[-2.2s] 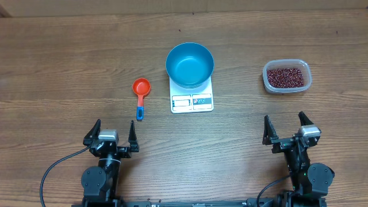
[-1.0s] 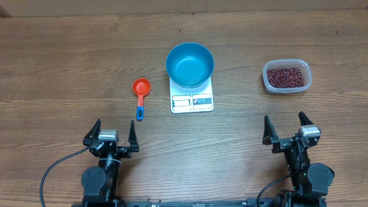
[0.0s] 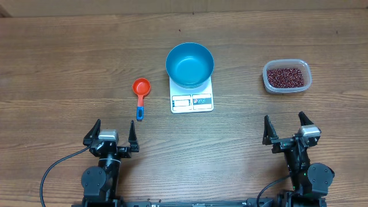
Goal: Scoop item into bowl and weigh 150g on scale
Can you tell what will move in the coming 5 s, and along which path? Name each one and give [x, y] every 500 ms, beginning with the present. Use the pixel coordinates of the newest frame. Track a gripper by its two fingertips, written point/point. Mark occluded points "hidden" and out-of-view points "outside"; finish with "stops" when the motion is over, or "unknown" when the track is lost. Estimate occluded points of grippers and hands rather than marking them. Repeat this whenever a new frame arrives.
robot's left gripper: [101, 121]/[132, 122] [101, 121]/[132, 122] [101, 121]/[132, 122] [101, 121]/[132, 122] [101, 121]/[132, 122] [101, 121]/[132, 122] [101, 121]/[132, 122] [102, 122]/[133, 123] [99, 117]/[131, 119] [94, 103]/[128, 106] [94, 89]/[128, 93]

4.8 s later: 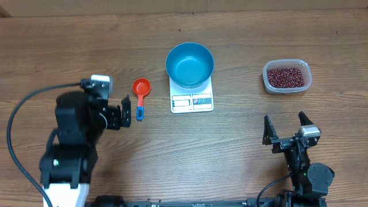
robot's left gripper: [94, 95]/[128, 99] [95, 79]/[128, 82] [105, 80]/[134, 82] [114, 87]/[140, 89] [119, 90]/[144, 92] [120, 86]/[144, 88] stops

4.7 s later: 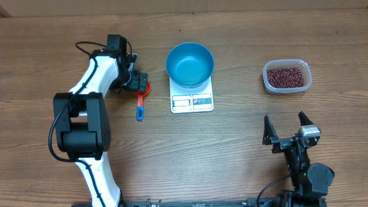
red scoop with blue handle: [141, 95] [141, 95] [140, 95] [140, 96] [139, 101] [135, 86] [138, 66] [143, 62] [149, 70] [161, 73] [169, 74]
robot's left gripper: [120, 86]/[144, 88] [120, 86]/[144, 88] [128, 87]/[137, 87] [132, 87]/[133, 87] [132, 94]/[132, 94] [127, 79]/[127, 79] [130, 54]/[130, 54] [132, 60]/[132, 60] [133, 71]/[133, 70] [142, 72]/[143, 71] [152, 74]/[152, 74]

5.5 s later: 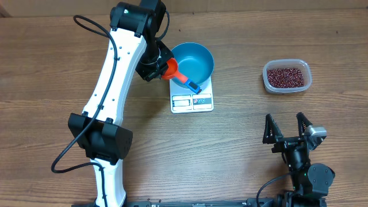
red scoop with blue handle: [178, 74] [178, 74] [179, 73] [189, 73] [199, 73] [210, 74] [224, 81] [228, 77] stops
robot's left gripper: [161, 76]/[161, 76] [161, 76]/[161, 76] [161, 76]/[162, 76] [162, 75]/[162, 75] [174, 73]/[174, 72] [194, 81]/[194, 81] [207, 86]/[207, 86] [210, 83]/[211, 82] stops
robot's right gripper: [271, 114]/[298, 114] [277, 108]/[303, 112] [254, 93]/[272, 90] [254, 79]/[255, 88] [244, 77]/[244, 90] [235, 79]/[237, 90] [236, 78]/[239, 89] [238, 74]/[240, 84] [239, 74]/[240, 81] stops

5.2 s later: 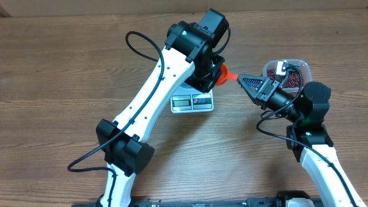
red scoop with blue handle: [230, 77] [229, 78] [230, 87] [249, 94] [274, 101] [286, 98] stops
robot's left gripper: [212, 85]/[214, 82] [204, 97]/[221, 71] [190, 93]/[216, 75] [183, 82]/[214, 81] [186, 76]/[197, 78] [187, 71]/[187, 71] [193, 72]/[193, 72] [190, 69]/[190, 69] [200, 95]/[201, 95] [202, 94]/[203, 94] [200, 92]/[200, 92]
robot's right gripper: [240, 77]/[240, 78] [240, 79]/[240, 79] [241, 90]/[241, 90] [255, 97]/[255, 97] [280, 102]/[280, 102] [293, 97]/[293, 97] [293, 99]/[293, 99] [293, 98]/[293, 98] [293, 99]/[293, 99] [292, 99]/[292, 99] [291, 97]/[291, 97]

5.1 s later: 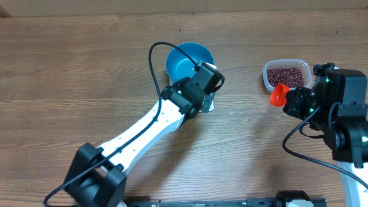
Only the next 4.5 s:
robot's left gripper: [197, 91]/[197, 92] [196, 98]/[196, 98] stops

